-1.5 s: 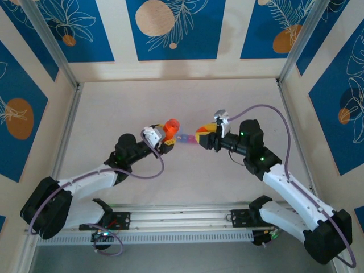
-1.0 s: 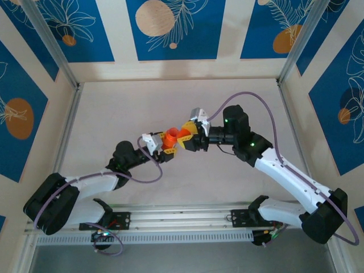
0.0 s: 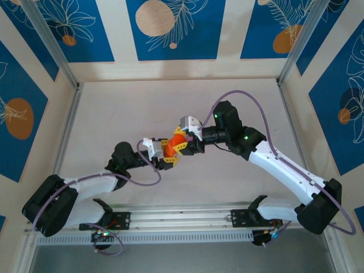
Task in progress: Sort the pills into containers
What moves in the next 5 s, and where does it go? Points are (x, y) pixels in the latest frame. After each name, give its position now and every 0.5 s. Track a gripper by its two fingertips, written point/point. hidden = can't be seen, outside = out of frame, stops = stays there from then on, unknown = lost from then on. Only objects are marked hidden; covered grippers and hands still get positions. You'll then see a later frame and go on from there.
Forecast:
orange pill bottle: (171, 150) (171, 150) (172, 151) (172, 152) (171, 144) (170, 136) (172, 136) (176, 137) (177, 140) (177, 146) (177, 149)
orange bottle cap: (179, 142) (179, 143) (179, 144) (179, 146) (177, 138) (176, 130) (178, 130) (182, 132) (184, 135) (185, 140) (185, 144)
robot's left gripper: (175, 145)/(178, 157) (178, 150)/(179, 162) (179, 154)/(179, 166) (177, 148)/(179, 160) (168, 133)/(175, 143) (167, 131)/(174, 141) (173, 133)/(180, 144) (176, 133)/(182, 144) (178, 136)/(183, 148) (180, 141)/(183, 153) (181, 144)/(183, 157)
robot's right gripper: (174, 147)/(174, 136) (175, 155)/(172, 143) (178, 160)/(173, 149) (175, 153)/(172, 142) (167, 131)/(172, 124) (169, 123)/(177, 123) (170, 124)/(180, 125) (173, 121)/(185, 123) (186, 116)/(196, 109) (189, 145)/(186, 130) (185, 153)/(179, 138)

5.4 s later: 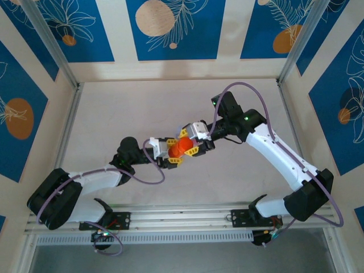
orange pill bottle: (177, 149) (175, 148) (172, 140) (171, 136) (174, 136) (177, 137) (178, 139) (178, 144) (178, 146) (178, 147) (176, 144)
orange bottle cap: (185, 144) (183, 142) (179, 134) (178, 130) (180, 131) (184, 132) (184, 134) (185, 138) (186, 141) (186, 141) (183, 138)
robot's left gripper: (181, 145)/(183, 157) (179, 144)/(182, 156) (173, 138)/(178, 148) (169, 132)/(176, 142) (171, 132)/(178, 142) (174, 132)/(181, 142) (177, 135)/(183, 146) (180, 139)/(184, 151) stops
robot's right gripper: (185, 152)/(180, 139) (182, 150)/(179, 139) (174, 137)/(179, 130) (172, 126)/(180, 125) (178, 124)/(187, 128) (180, 116)/(192, 124) (188, 112)/(197, 106) (189, 140)/(187, 124) (186, 150)/(180, 134) (187, 149)/(182, 136) (184, 146)/(182, 136)

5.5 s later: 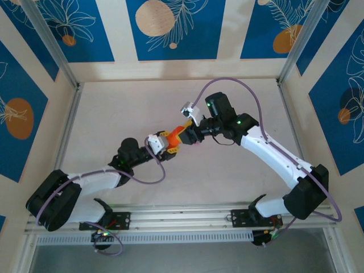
orange pill bottle: (173, 139) (175, 138) (177, 137) (177, 137) (176, 139) (177, 143) (177, 148) (177, 149) (176, 144) stops
orange bottle cap: (180, 133) (182, 133) (183, 132) (183, 132) (183, 134) (184, 138) (185, 143) (184, 143) (184, 138) stops
robot's left gripper: (172, 135)/(178, 146) (169, 133)/(177, 143) (174, 133)/(181, 143) (174, 133)/(181, 144) (176, 136)/(182, 147) (180, 143)/(183, 155) (180, 144)/(183, 157) (179, 144)/(182, 156) (176, 140)/(181, 151) (177, 135)/(182, 147) (179, 137)/(183, 149)
robot's right gripper: (178, 136)/(182, 130) (176, 129)/(184, 129) (180, 123)/(191, 129) (191, 109)/(204, 112) (190, 126)/(194, 113) (188, 153)/(182, 136) (185, 152)/(181, 139) (182, 150)/(180, 138) (176, 138)/(180, 131) (182, 135)/(186, 119) (185, 144)/(182, 125)

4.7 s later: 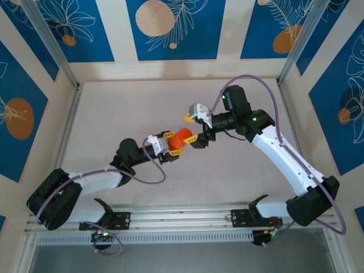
orange pill bottle: (177, 141) (177, 142) (176, 142) (175, 141) (173, 140) (173, 141) (174, 142) (174, 142) (177, 140) (189, 129) (207, 115)
orange bottle cap: (185, 135) (185, 137) (184, 136) (179, 136) (175, 135) (176, 137) (177, 138) (177, 137) (179, 135) (191, 122) (208, 107)
robot's left gripper: (178, 136)/(183, 148) (179, 137)/(183, 149) (179, 137)/(183, 149) (175, 139)/(181, 150) (175, 136)/(180, 147) (178, 136)/(182, 148) (179, 138)/(183, 150) (179, 139)/(183, 151) (177, 133)/(185, 153) (168, 131)/(180, 151) (156, 128)/(172, 144)
robot's right gripper: (185, 140)/(184, 122) (185, 146)/(181, 128) (183, 141)/(181, 132) (173, 138)/(175, 131) (179, 144)/(182, 130) (176, 150)/(176, 134) (173, 149)/(173, 134) (174, 148)/(173, 136) (175, 143)/(175, 132) (185, 129)/(188, 119) (206, 111)/(214, 105)

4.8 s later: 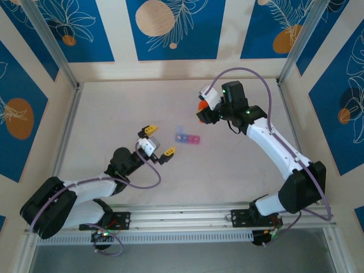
orange pill bottle: (204, 114) (213, 116) stops
orange bottle cap: (205, 106) (213, 109) stops
robot's left gripper: (158, 128)/(174, 145) (154, 127)/(170, 143) (154, 127)/(170, 143) (154, 127)/(170, 143) (154, 128)/(171, 144) (154, 128)/(171, 144) (153, 123)/(171, 136) (149, 119)/(168, 125) (152, 121)/(170, 120) (160, 123)/(174, 121) (164, 124)/(177, 122)
robot's right gripper: (199, 112)/(206, 104) (208, 114)/(215, 109) (207, 115)/(214, 110) (205, 115)/(216, 109) (204, 115)/(215, 108) (206, 110)/(219, 103) (212, 99)/(226, 97) (196, 129)/(208, 127) (194, 137)/(205, 137) (193, 140)/(203, 140) (192, 139)/(201, 139)

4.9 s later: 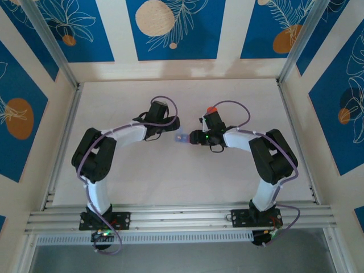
robot's left gripper: (163, 125)/(176, 123) (164, 126)/(177, 124) (166, 125)/(178, 123) (167, 126)/(178, 125) (167, 128)/(178, 127) (167, 135)/(177, 134) (169, 137)/(178, 136) (170, 138)/(178, 137) (172, 136)/(179, 135) (172, 136)/(179, 135) (167, 128)/(177, 127)
robot's right gripper: (192, 139)/(201, 139) (191, 139)/(201, 140) (191, 139)/(201, 139) (191, 139)/(200, 139) (191, 138)/(201, 138) (191, 138)/(201, 138) (191, 138)/(201, 138) (191, 137)/(200, 137) (192, 137)/(201, 137) (192, 136)/(201, 137) (194, 132)/(205, 132)

